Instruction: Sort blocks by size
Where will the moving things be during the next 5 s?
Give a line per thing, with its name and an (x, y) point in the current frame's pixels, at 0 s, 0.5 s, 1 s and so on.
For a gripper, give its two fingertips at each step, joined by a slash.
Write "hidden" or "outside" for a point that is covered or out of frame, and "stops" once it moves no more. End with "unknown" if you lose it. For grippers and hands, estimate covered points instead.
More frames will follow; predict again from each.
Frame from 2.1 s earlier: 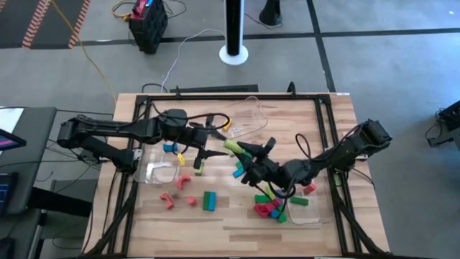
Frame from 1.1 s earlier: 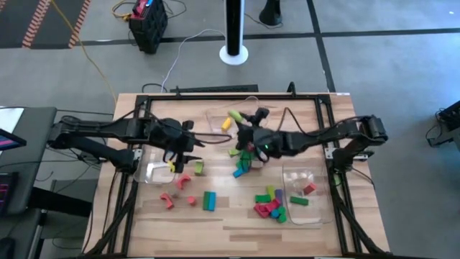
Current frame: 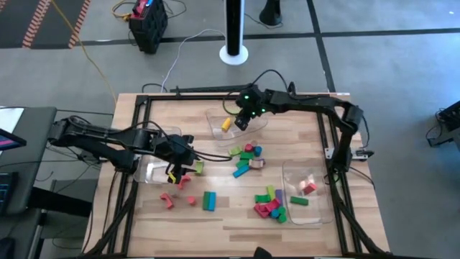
robot's left gripper: (200, 161)/(197, 171) (200, 161)/(197, 171) (200, 161)/(197, 171) (200, 161)/(197, 171) (199, 161)/(196, 171) (199, 161)/(196, 171) (201, 164)/(198, 173) (206, 164)/(202, 174) stops
robot's right gripper: (236, 119)/(239, 114) (239, 124)/(242, 119) (239, 126)/(243, 119) (233, 125)/(237, 116) (230, 122)/(233, 112) (238, 145)/(239, 133) (257, 175)/(255, 162) (258, 185)/(256, 173) (263, 177)/(260, 166) (262, 174)/(257, 164) (266, 172)/(261, 163)

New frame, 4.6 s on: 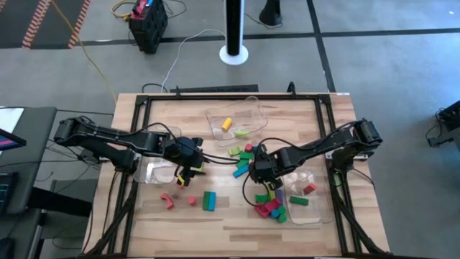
natural wood arch block: (257, 164) hidden hidden hidden (244, 172) (235, 180) (232, 181) (229, 179) stops
robot's left gripper: (209, 163)/(206, 173) (209, 164)/(206, 173) (210, 163)/(206, 173) (211, 163)/(208, 173) (219, 168)/(214, 178) (223, 170)/(217, 179) (230, 171)/(222, 182) (233, 172)/(225, 182) (233, 174)/(226, 183) stops
robot's right gripper: (262, 173)/(257, 163) (266, 171)/(261, 162) (264, 166)/(262, 163) (257, 172)/(255, 168) (248, 180)/(246, 176) (240, 190)/(237, 186) (239, 191)/(236, 188) (237, 188)/(234, 184) (234, 186)/(231, 182) stops

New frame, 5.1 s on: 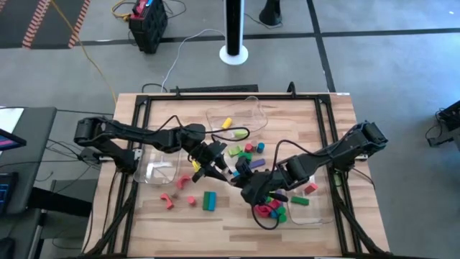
natural wood arch block: (227, 176) (216, 169) (180, 153) (164, 164) (162, 164) (162, 164) (162, 164) (162, 164) hidden hidden hidden
robot's left gripper: (230, 176)/(226, 181) (217, 165)/(214, 171) (178, 147)/(178, 153) (163, 151)/(164, 157) (164, 152)/(164, 159) (163, 148)/(165, 155) (167, 146)/(169, 154) (179, 146)/(180, 155) (186, 162)/(184, 170) (189, 167)/(187, 176) (191, 176)/(189, 184)
robot's right gripper: (234, 183)/(231, 178) (240, 176)/(237, 166) (247, 175)/(243, 165) (248, 175)/(245, 165) (250, 174)/(247, 165) (251, 175)/(248, 165) (251, 176)/(249, 166) (251, 177)/(249, 167) (250, 179)/(248, 168) (250, 181)/(248, 171) (251, 184)/(249, 174)

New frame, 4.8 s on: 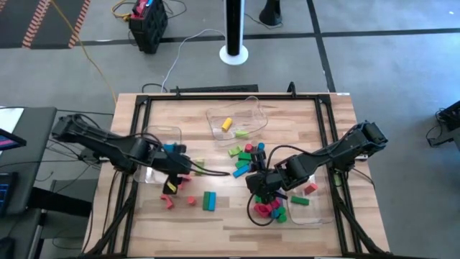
blue rectangular block: (212, 201) (212, 201) (212, 201) (212, 201) (212, 201) (212, 201) (212, 201) (212, 200) (213, 198) (214, 196) (213, 190)
robot's left gripper: (191, 171)/(189, 180) (192, 182)/(189, 191) (197, 180)/(195, 188) (199, 175)/(197, 183) (196, 193)/(192, 201) (196, 197)/(192, 205) (203, 202)/(199, 209) (210, 202)/(206, 210) (214, 199)/(209, 206) (215, 193)/(211, 201) (213, 184)/(210, 192)
robot's right gripper: (251, 183)/(248, 172) (252, 185)/(249, 175) (251, 186)/(249, 175) (256, 186)/(253, 176) (256, 188)/(253, 178) stops

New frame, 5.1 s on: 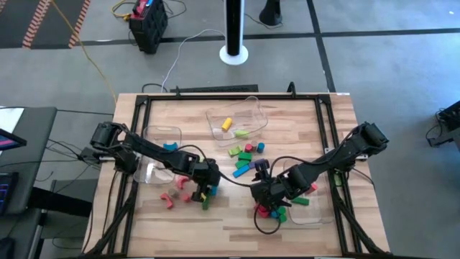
blue rectangular block: (213, 188) (210, 182) (211, 183) (210, 183) (211, 180) (211, 177) (211, 171) (215, 178) stops
robot's left gripper: (212, 183)/(210, 190) (210, 180)/(207, 188) (210, 178)/(207, 185) (211, 178)/(206, 184) (210, 178)/(207, 183) (211, 178)/(209, 181) (212, 169)/(210, 173) (217, 177)/(214, 181) stops
robot's right gripper: (255, 191)/(252, 181) (255, 191)/(252, 180) (254, 191)/(252, 181) (254, 190)/(251, 179) (254, 189)/(251, 179) (254, 187)/(252, 176) (256, 181)/(255, 171) (242, 190)/(240, 180) (227, 188)/(225, 178) (223, 186)/(221, 176) (221, 188)/(218, 178)

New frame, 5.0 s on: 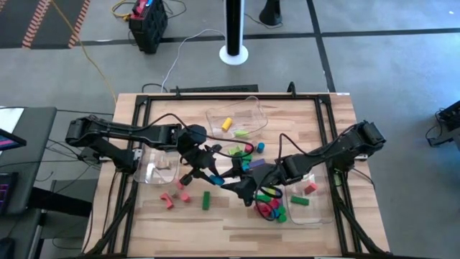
blue rectangular block: (216, 180) (217, 181) (219, 182) (230, 182) (252, 177) hidden hidden hidden hidden hidden hidden
robot's left gripper: (219, 179)/(216, 183) (220, 179)/(216, 184) (220, 178)/(216, 184) (222, 170)/(216, 180) (205, 166)/(201, 176) (202, 171)/(197, 180) (201, 172)/(197, 181) (201, 172)/(198, 181) (202, 172)/(198, 181) stops
robot's right gripper: (221, 188)/(218, 178) (221, 188)/(218, 183) (222, 188)/(219, 182) (231, 189)/(229, 183) (259, 179)/(258, 174) (282, 174)/(282, 169) (294, 180)/(295, 175) (296, 184)/(297, 179) (296, 187)/(298, 181) (296, 189)/(298, 178) (292, 186)/(295, 176)

